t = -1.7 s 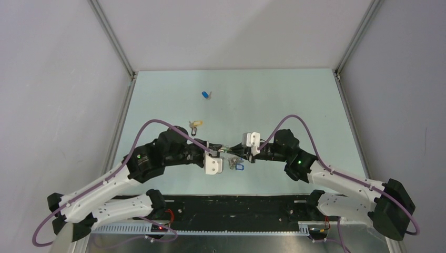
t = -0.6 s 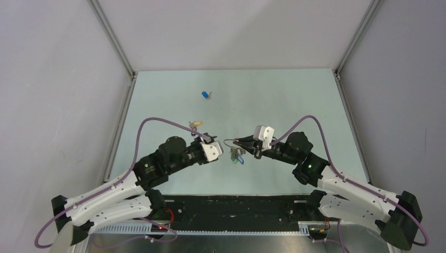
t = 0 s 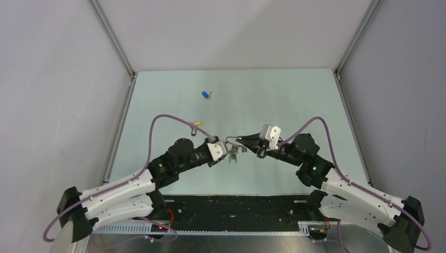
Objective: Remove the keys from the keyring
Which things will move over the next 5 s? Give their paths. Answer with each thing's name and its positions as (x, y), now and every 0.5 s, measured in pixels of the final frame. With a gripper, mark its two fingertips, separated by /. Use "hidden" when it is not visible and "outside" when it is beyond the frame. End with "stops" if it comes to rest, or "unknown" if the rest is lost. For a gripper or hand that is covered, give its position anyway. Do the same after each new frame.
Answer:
key with green tag: (231, 157) (234, 154) (237, 151) (237, 154) (234, 157) (234, 159) (236, 155) (237, 153) stops
robot's left gripper: (228, 143)/(232, 151) (233, 150)/(233, 150) (231, 148)/(231, 148) (224, 142)/(224, 142) (219, 141)/(219, 141) (219, 135)/(219, 135) (221, 135)/(227, 145) (231, 140)/(236, 153) (232, 140)/(236, 149) stops

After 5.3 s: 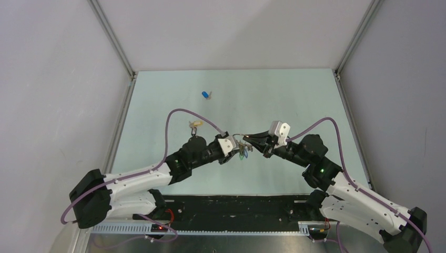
metal keyring with tagged keys: (242, 145) (243, 144) (245, 144) (245, 144) (246, 144) (246, 147) hidden (238, 154) hidden (225, 143) (229, 149)
key with green tag: (241, 152) (238, 146) (236, 143) (236, 143) (236, 143) hidden hidden hidden (216, 122) hidden (215, 122)
robot's left gripper: (237, 141)/(241, 149) (242, 143)/(242, 144) (237, 141)/(237, 141) (234, 142)/(235, 144) (232, 144)/(232, 144) (225, 135)/(225, 135) (218, 132)/(218, 132) (213, 125)/(213, 125) (210, 120)/(210, 120) stops
robot's right gripper: (244, 136)/(244, 136) (244, 136)/(244, 136) (246, 135)/(246, 135) (247, 135)/(247, 135) (248, 135)/(248, 135) (245, 138)/(245, 138) (238, 145)/(240, 139) (231, 146)/(234, 137) (230, 137)/(235, 128) (224, 135)/(231, 124) (220, 135)/(226, 124)

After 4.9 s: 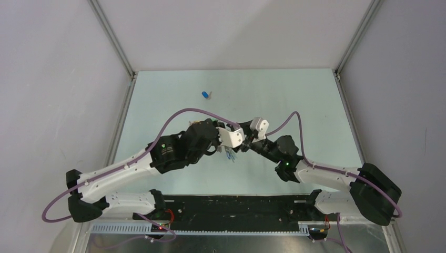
metal keyring with tagged keys: (229, 149) hidden (234, 145) hidden hidden (217, 133) hidden (222, 143) (220, 142) (215, 135) (215, 136)
robot's right gripper: (220, 135)/(226, 124) (215, 130)/(221, 120) (221, 127)/(231, 116) (232, 131)/(243, 121) (231, 132)/(242, 122) (223, 131)/(232, 122) (213, 127)/(224, 115) (209, 126)/(220, 118) (213, 122)/(219, 118) (209, 125)/(215, 119) (210, 121)/(214, 117)

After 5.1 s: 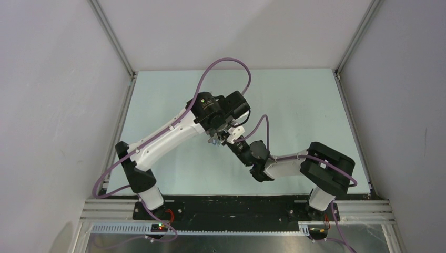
metal keyring with tagged keys: (215, 136) (220, 141) (226, 145) (231, 149) (236, 150) (240, 151) (233, 151) (222, 151) (209, 144) (218, 149) (216, 151)
robot's left gripper: (205, 122)/(205, 122) (205, 122)/(205, 122) (210, 129)/(210, 129) (219, 136)/(219, 136) (226, 138)/(226, 138) (226, 138)/(226, 138) (210, 134)/(210, 134) (204, 135)/(204, 135) stops
robot's right gripper: (212, 119)/(214, 117) (215, 120)/(215, 120) (222, 127)/(222, 127) (229, 133)/(229, 133) (236, 134)/(236, 134) (238, 131)/(238, 131) (235, 134)/(238, 127) (221, 149)/(229, 134) (214, 144)/(223, 130) (217, 134)/(226, 123) (214, 138)/(220, 126)

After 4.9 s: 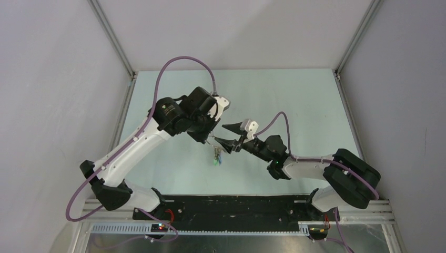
metal keyring with tagged keys: (216, 151) (216, 150) (216, 148) (215, 145) (215, 143) (221, 142) (223, 143) (228, 140) (251, 126) (266, 129) (266, 135)
key with green tag: hidden hidden hidden hidden hidden hidden hidden hidden (224, 145) hidden (195, 115)
robot's left gripper: (206, 137)/(206, 137) (207, 138)/(207, 138) (207, 138)/(207, 138) (207, 137)/(207, 137) (207, 137)/(207, 137) (210, 134)/(210, 134) (214, 133)/(214, 133) (218, 137)/(218, 137) (219, 147)/(219, 147) (202, 109)/(202, 109) (184, 115)/(202, 113)
robot's right gripper: (215, 137)/(222, 125) (211, 137)/(216, 127) (208, 135)/(212, 128) (208, 134)/(211, 129) (211, 130)/(211, 129) (217, 125)/(217, 124) (220, 122)/(221, 122) (223, 122)/(223, 122) (251, 113)/(252, 113) (267, 115)/(268, 114) (265, 119)/(266, 119)

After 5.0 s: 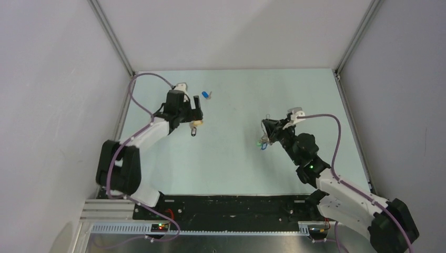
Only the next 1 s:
metal keyring with tagged keys: (266, 136) (256, 132) (246, 129)
robot's left gripper: (184, 116)/(201, 114) (176, 113)/(194, 109) (154, 110)/(174, 104)
robot's right gripper: (264, 119)/(265, 119) (254, 96)/(268, 95) (287, 90)/(306, 93)

